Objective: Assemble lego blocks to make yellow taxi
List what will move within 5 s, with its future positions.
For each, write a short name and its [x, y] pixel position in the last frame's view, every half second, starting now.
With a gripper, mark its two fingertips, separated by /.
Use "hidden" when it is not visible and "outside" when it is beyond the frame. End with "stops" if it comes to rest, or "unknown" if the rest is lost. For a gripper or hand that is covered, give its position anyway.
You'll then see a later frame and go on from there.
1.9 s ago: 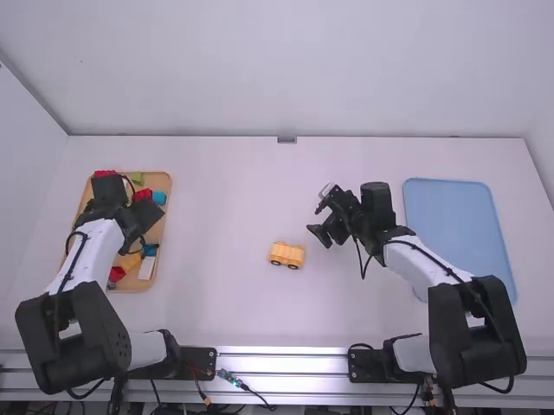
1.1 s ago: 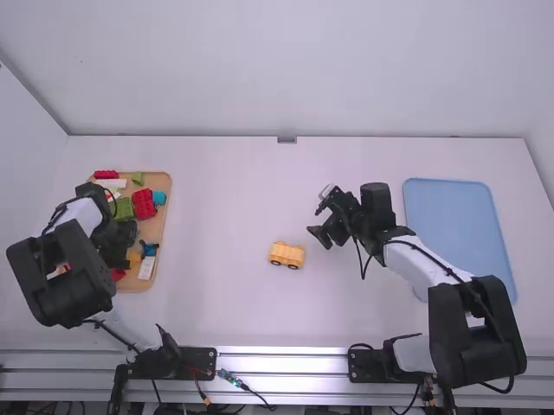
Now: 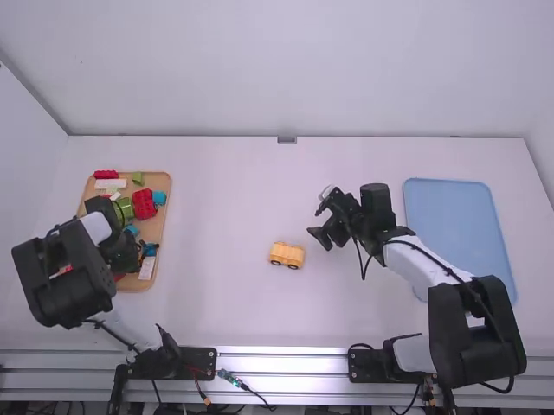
yellow curved lego block: hidden hidden [127, 244] [169, 215] [215, 213] [239, 230] [242, 245] [241, 254] stops
robot's left gripper: [134, 272]/[131, 256] [132, 265]/[129, 257] [125, 253]/[125, 245] [160, 211]/[167, 206] [217, 210]/[224, 214] [234, 226]/[237, 233] [238, 245]/[237, 253] [241, 253]/[240, 261] [245, 233]/[240, 265] [242, 226]/[238, 260] [241, 228]/[241, 264]
robot's right gripper: [309, 229]/[330, 204] [309, 229]/[330, 203] [309, 228]/[330, 203] [309, 228]/[330, 202] [309, 227]/[329, 202] [307, 226]/[327, 199] [311, 236]/[328, 209] [309, 237]/[324, 209] [309, 236]/[324, 207] [306, 235]/[320, 205] [293, 268]/[302, 233]

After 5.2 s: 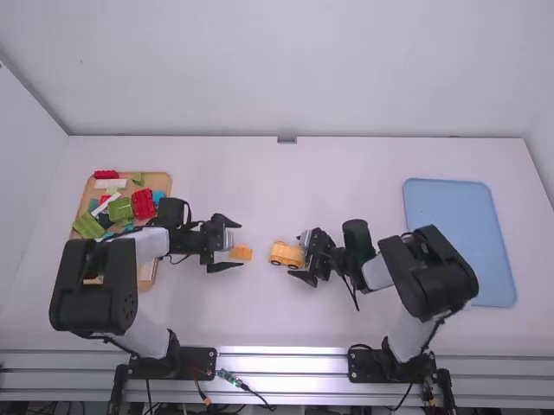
robot's left gripper: [242, 228]/[243, 263] [242, 226]/[244, 260] [242, 225]/[244, 260] [241, 234]/[244, 268] [241, 233]/[244, 266] [243, 237]/[244, 264] [243, 239]/[245, 264] [242, 243]/[243, 262] [241, 242]/[242, 259] [243, 249]/[243, 255] [243, 244]/[244, 251]
robot's right gripper: [289, 271]/[298, 238] [281, 269]/[287, 239] [279, 269]/[286, 244] [283, 269]/[285, 251] [292, 272]/[293, 254] [289, 271]/[288, 252] [289, 276]/[288, 245] [290, 274]/[290, 244] stops

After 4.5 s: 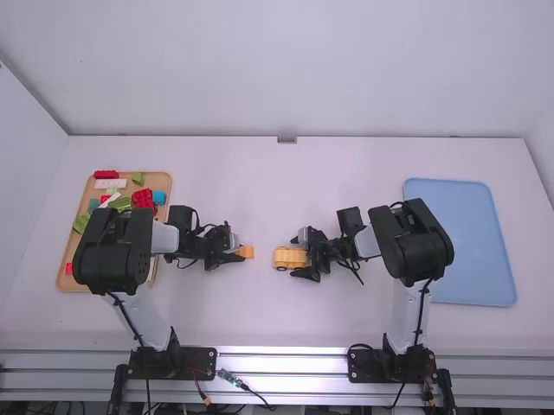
yellow curved lego block: [242, 252] [245, 249] [247, 246] [256, 245] [264, 245] [272, 248] [280, 250] [283, 251] stops
robot's left gripper: [243, 249]/[243, 255] [243, 244]/[244, 251] [248, 244]/[249, 251] [260, 242]/[260, 250] [275, 249]/[275, 256] [283, 249]/[283, 257] [283, 248]/[283, 255] [283, 246]/[283, 253] [286, 248]/[286, 256] stops
robot's right gripper: [291, 273]/[291, 243] [290, 271]/[291, 240] [290, 273]/[294, 241] [288, 275]/[291, 244] [287, 267]/[288, 249] stops

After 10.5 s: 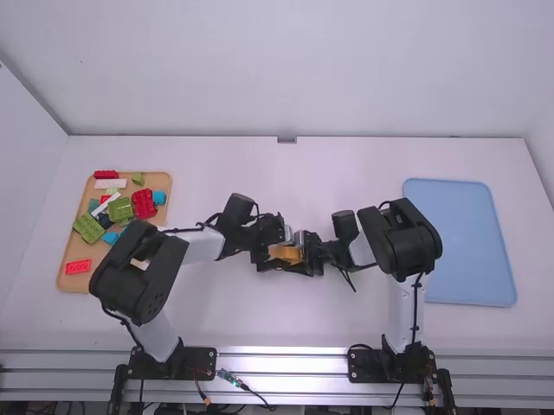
yellow curved lego block: [287, 253] [287, 253] [311, 233] [399, 212] [434, 219] [435, 233] stops
yellow lego car with wheels: [288, 258] [288, 258] [311, 237] [399, 217] [432, 224] [432, 237] stops
robot's left gripper: [285, 230]/[289, 263] [242, 213]/[248, 245] [232, 216]/[241, 250] [230, 211]/[243, 242] [240, 208]/[253, 238] [240, 209]/[253, 238] [235, 207]/[253, 230] [225, 211]/[252, 223] [199, 220]/[234, 227] [178, 216]/[211, 220] [171, 234]/[191, 235]
robot's right gripper: [285, 266]/[285, 249] [285, 266]/[285, 248] [307, 246]/[314, 231] [395, 218]/[413, 214] [431, 227]/[451, 229] [417, 231]/[448, 237] [420, 230]/[454, 241] [398, 212]/[437, 218] [345, 218]/[383, 213] [337, 217]/[369, 210] [376, 212]/[399, 211]

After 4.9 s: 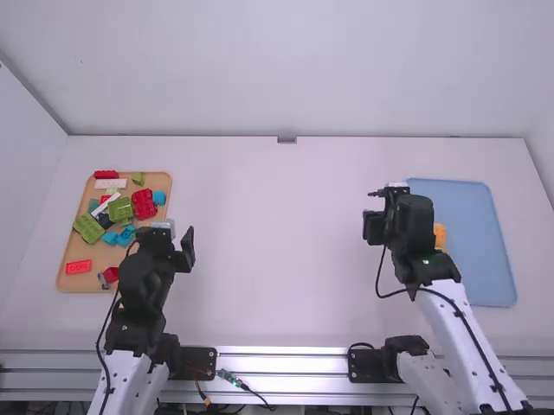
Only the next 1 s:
robot's left gripper: [168, 228]/[191, 230] [176, 240]/[186, 241] [178, 238]/[179, 238]
robot's right gripper: [367, 212]/[392, 210] [390, 225]/[402, 225] [389, 251]/[389, 251]

